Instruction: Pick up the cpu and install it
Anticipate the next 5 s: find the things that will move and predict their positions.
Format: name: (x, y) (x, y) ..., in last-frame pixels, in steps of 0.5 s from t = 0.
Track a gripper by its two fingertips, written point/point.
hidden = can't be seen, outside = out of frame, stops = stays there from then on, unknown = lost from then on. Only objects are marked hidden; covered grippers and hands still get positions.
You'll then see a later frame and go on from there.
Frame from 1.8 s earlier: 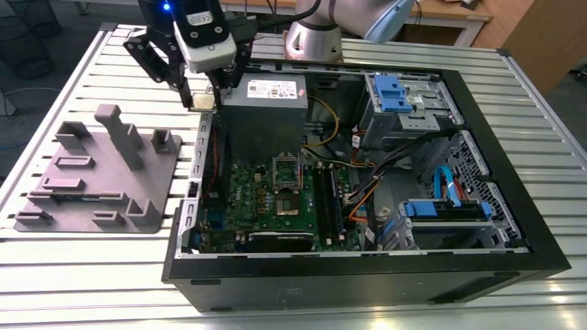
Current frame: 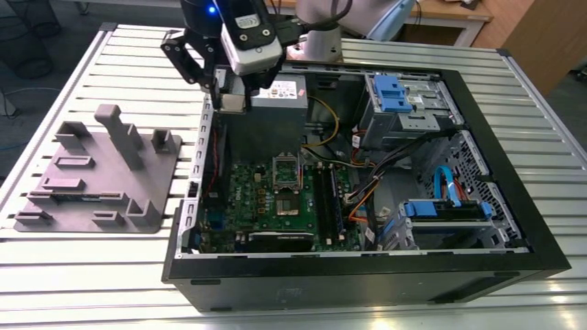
square silver CPU chip: (232, 103) (239, 103) (246, 104) (254, 104) (262, 104) (270, 105) (279, 105) (287, 105) (295, 105) (302, 105) (308, 105)
gripper: (250, 114)/(222, 113) (257, 115)/(230, 114) (265, 115)/(237, 114) (272, 115)/(245, 114) (280, 115)/(253, 114) (287, 115)/(260, 114) (295, 115)/(268, 114) (303, 115)/(276, 114) (311, 115)/(284, 114) (317, 115)/(291, 114) (324, 115)/(297, 114)

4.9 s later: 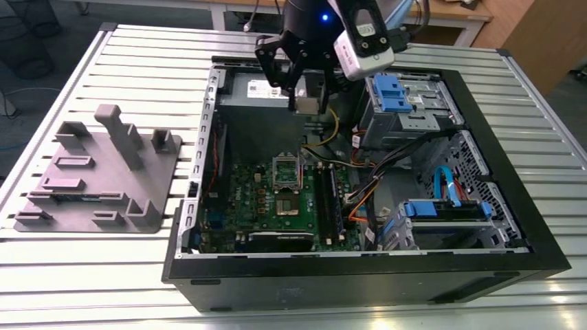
square silver CPU chip: (307, 105) (309, 105) (310, 105) (311, 105) (315, 106) (320, 106) (322, 107) (323, 109) (320, 114) (317, 118) (315, 125)
gripper: (323, 115)/(296, 114) (325, 115)/(298, 114) (325, 115)/(298, 114) (326, 115)/(299, 114) (330, 115)/(303, 114) (336, 115)/(309, 114) (339, 115)/(312, 114) (338, 117)/(311, 116) (335, 122)/(308, 121) (333, 128)/(306, 127) (332, 135)/(305, 134)

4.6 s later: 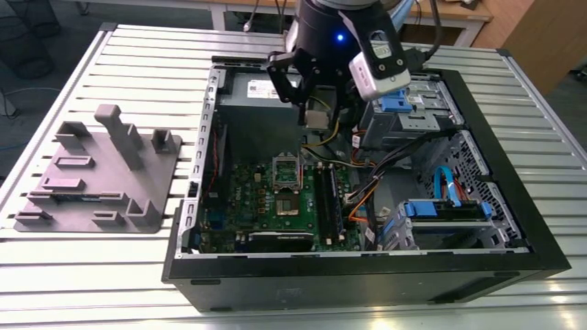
square silver CPU chip: (316, 119) (315, 126) (314, 133) (312, 139) (309, 141) (305, 143) (305, 143) (305, 144) stops
gripper: (333, 129)/(306, 128) (332, 136)/(305, 136) (331, 144)/(303, 143) (328, 149)/(301, 148) (326, 151)/(299, 150) (322, 152)/(295, 151) stops

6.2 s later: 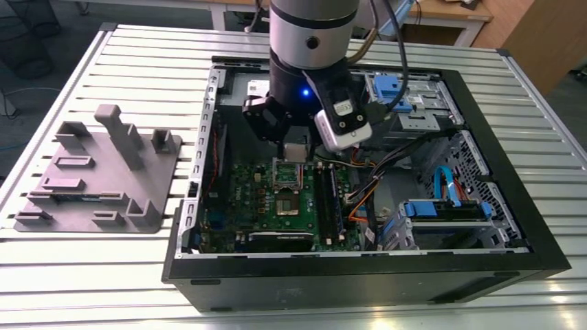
square silver CPU chip: (295, 153) (295, 155) (294, 157) (294, 160) (293, 162) (293, 163) (293, 165) (292, 168) (291, 171) stops
gripper: (312, 163)/(286, 162) (310, 167)/(285, 166) (310, 168)/(285, 168) (310, 170)/(285, 169) (310, 170)/(285, 169) (310, 171)/(285, 171) (309, 175)/(284, 174) (308, 178)/(284, 178) (307, 182)/(283, 181) stops

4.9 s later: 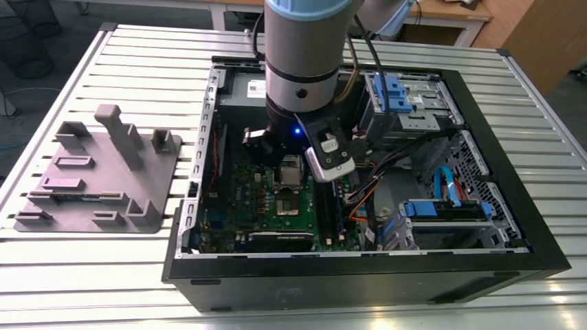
square silver CPU chip: (291, 175) (290, 176) (290, 179) (290, 182) (289, 185) (289, 187) (289, 189) (289, 192) (289, 196) stops
gripper: (307, 185)/(283, 185) (306, 186)/(283, 186) (306, 189)/(283, 189) (306, 192)/(283, 192) (305, 195)/(282, 194) (305, 197)/(282, 196) (304, 198)/(282, 199) (305, 202)/(282, 203) (304, 207)/(282, 208) stops

